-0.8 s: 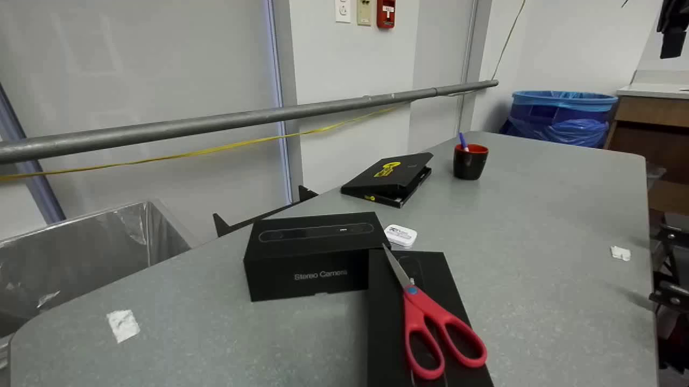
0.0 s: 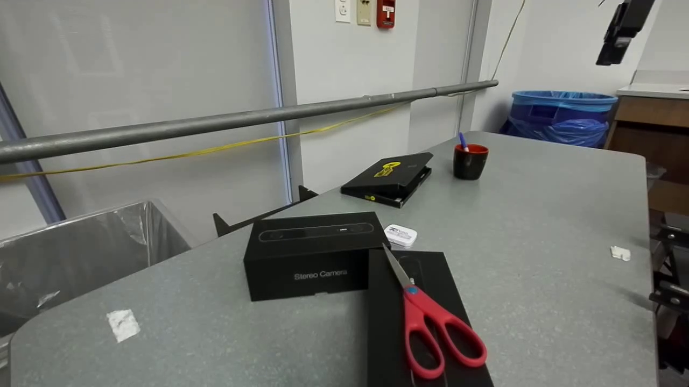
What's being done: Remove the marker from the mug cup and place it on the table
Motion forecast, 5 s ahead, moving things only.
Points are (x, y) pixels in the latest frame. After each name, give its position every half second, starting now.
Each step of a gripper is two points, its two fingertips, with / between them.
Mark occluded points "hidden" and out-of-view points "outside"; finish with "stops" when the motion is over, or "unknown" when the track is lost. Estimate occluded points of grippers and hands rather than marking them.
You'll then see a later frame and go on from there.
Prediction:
blue-capped marker: (467, 154) (467, 154) (467, 154) (467, 154) (467, 154) (467, 153) (467, 150) (467, 147) (479, 130) (497, 139) (510, 180)
robot gripper: (601, 65)/(615, 63) (571, 71)/(585, 71) (541, 78)/(556, 80) (487, 112)/(508, 109) (461, 130)/(484, 126) (454, 134)/(477, 131) (455, 132)/(469, 129) (455, 130)/(461, 128) (466, 113)/(472, 110) (478, 123)/(484, 118) (484, 168)/(490, 162)

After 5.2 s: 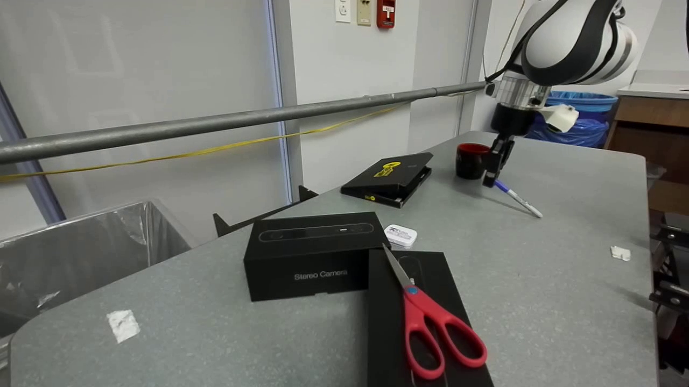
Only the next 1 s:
blue-capped marker: (516, 197) (510, 210) (509, 212)

